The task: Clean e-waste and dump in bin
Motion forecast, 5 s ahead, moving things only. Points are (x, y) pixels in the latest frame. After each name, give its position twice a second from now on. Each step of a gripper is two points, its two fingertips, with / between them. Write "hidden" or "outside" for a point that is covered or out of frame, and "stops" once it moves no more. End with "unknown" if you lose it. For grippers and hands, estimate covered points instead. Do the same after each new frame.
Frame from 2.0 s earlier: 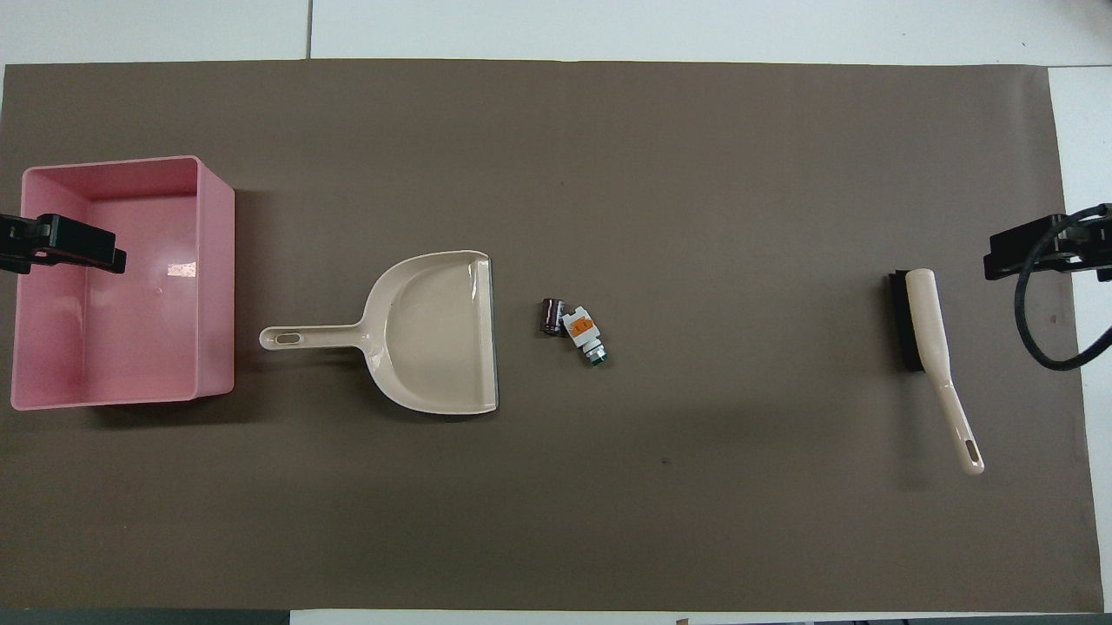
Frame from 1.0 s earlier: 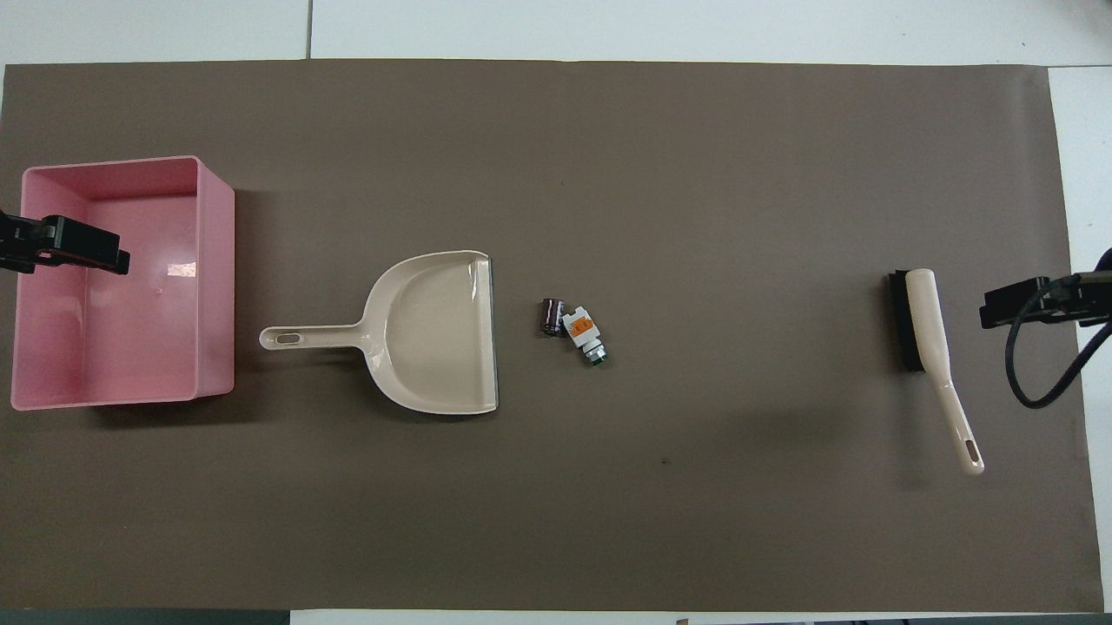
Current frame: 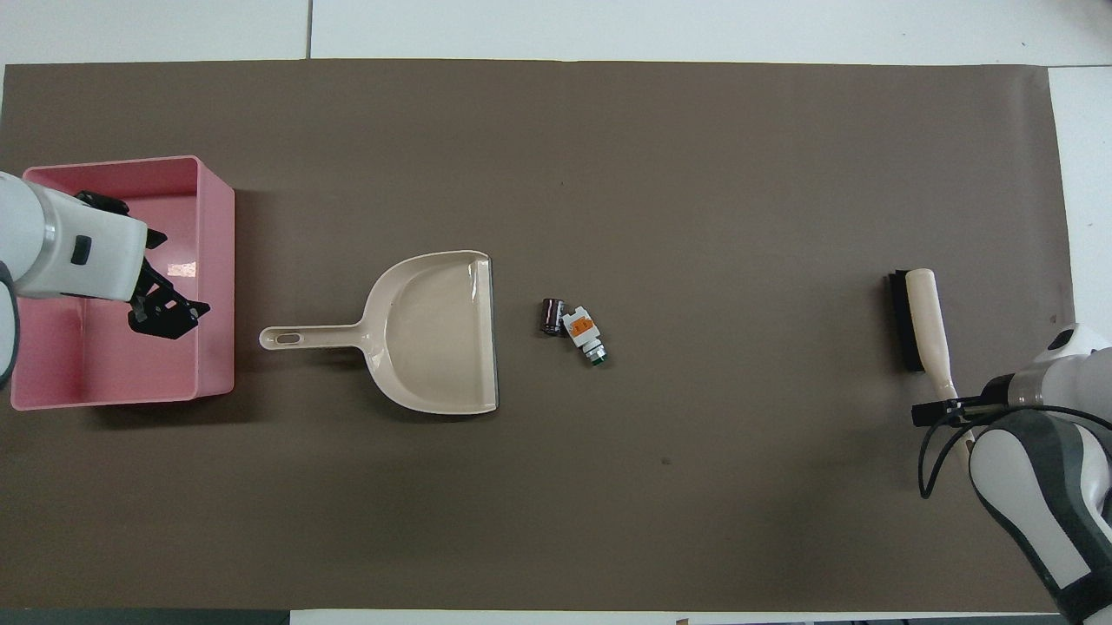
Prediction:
beige brush with black bristles: (930, 354) (930, 354) (930, 354) (924, 354) (872, 333) (758, 359) (684, 383) (632, 385) (569, 389) (484, 379) (466, 354)
dark cylindrical capacitor: (551, 314) (551, 314) (551, 314) (551, 314) (551, 314) (551, 314) (551, 314) (547, 314) (515, 309) (460, 299) hidden
white, orange and green push-button switch: (586, 335) (586, 335) (586, 335) (586, 335) (586, 335) (586, 335) (586, 335) (580, 334) (537, 333) (473, 337) hidden
robot's left gripper: (195, 306)/(155, 241) (260, 342)/(249, 274) (305, 368)/(301, 304) (327, 373)/(324, 311) (329, 373)/(327, 314) (336, 358)/(336, 335) (335, 361)/(334, 338) (333, 363)/(332, 341) (350, 370)/(347, 348) stops
robot's right gripper: (983, 410)/(920, 414) (975, 411)/(926, 416) (969, 411)/(930, 415) (954, 413)/(936, 414) (917, 388)/(898, 391) (781, 417)/(761, 418) (711, 446)/(692, 447) (655, 446)/(637, 449) (602, 444)/(585, 447) (480, 443)/(461, 444) (458, 435)/(439, 435)

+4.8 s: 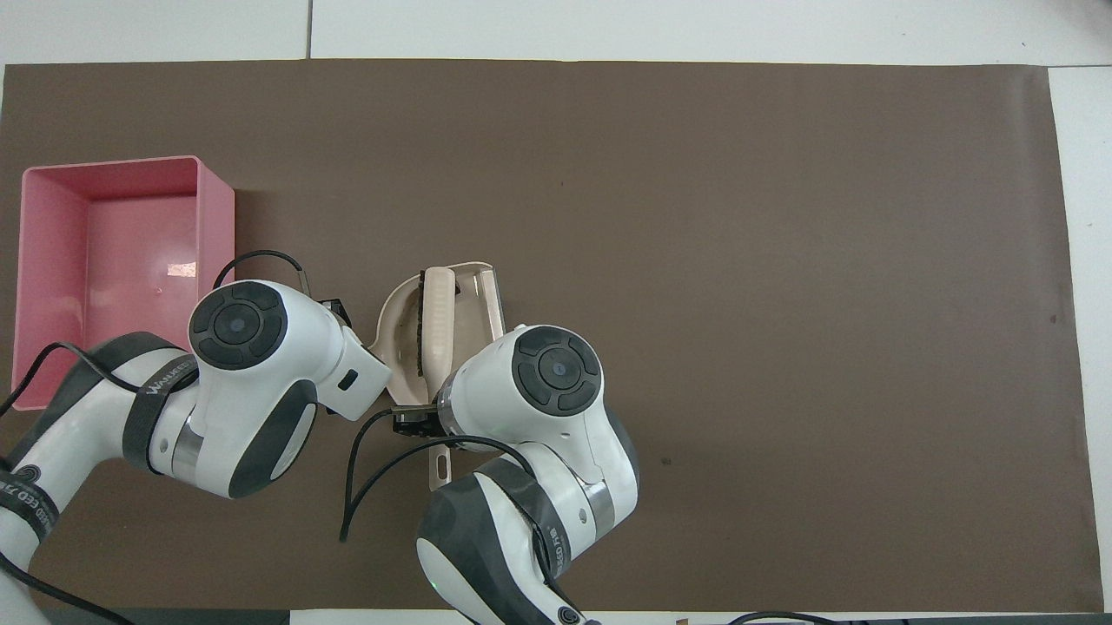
beige dustpan: (426, 347) (423, 342) (385, 293) (277, 261) (135, 256) (49, 271) (11, 278) (4, 271) (15, 260) (8, 299) hidden
beige brush with black bristles: (438, 359) (524, 344) (744, 306) (897, 303) (936, 317) (931, 331) (926, 341) stops
dark cylindrical capacitor: hidden (438, 283) (402, 230) (298, 193) (155, 187) (73, 205) (51, 214) (118, 226) (179, 230) (196, 231) (196, 231)
white, orange and green push-button switch: hidden (431, 326) (392, 279) (288, 247) (146, 242) (57, 257) (34, 263) (129, 273) (179, 290) (193, 295) (193, 295)
robot's left gripper: (351, 368)/(349, 346) (349, 361)/(347, 339) (314, 315)/(313, 291) (181, 282)/(179, 257) (24, 289)/(19, 263) outside outside outside outside outside outside
robot's right gripper: (448, 429)/(429, 429) (542, 421)/(521, 421) (775, 373)/(752, 372) (931, 373)/(909, 373) (971, 381)/(951, 381) (951, 395)/(933, 396) (947, 399)/(929, 399) (950, 402)/(920, 402) (1004, 361)/(933, 363) (1075, 285)/(981, 281) outside/(1024, 274)

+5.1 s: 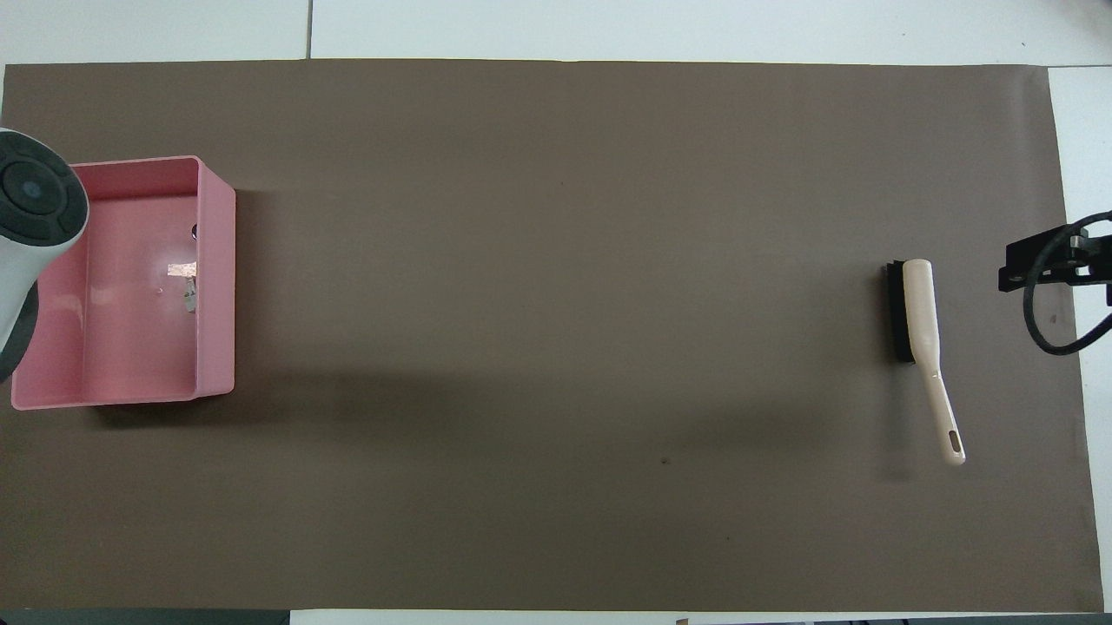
beige dustpan: hidden (40, 262) (102, 241) (257, 281) (332, 325) (379, 329) (408, 331) stops
robot's left gripper: outside outside outside (148, 268)/(153, 242) (242, 316)/(247, 292) (295, 326)/(297, 303) (329, 333)/(332, 303) (247, 324)/(238, 257) (145, 304)/(121, 233) (116, 277)/(45, 227) (72, 251)/outside

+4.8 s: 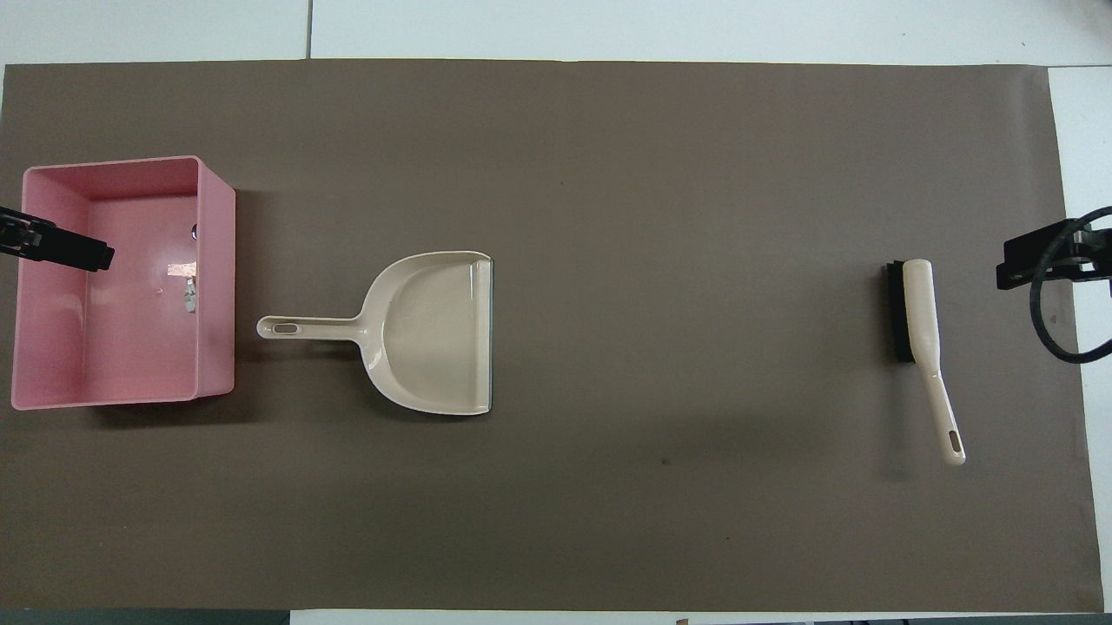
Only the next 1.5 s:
robot's left gripper: (96, 255)/(5, 230) (56, 255)/outside (61, 287)/outside (71, 283)/outside

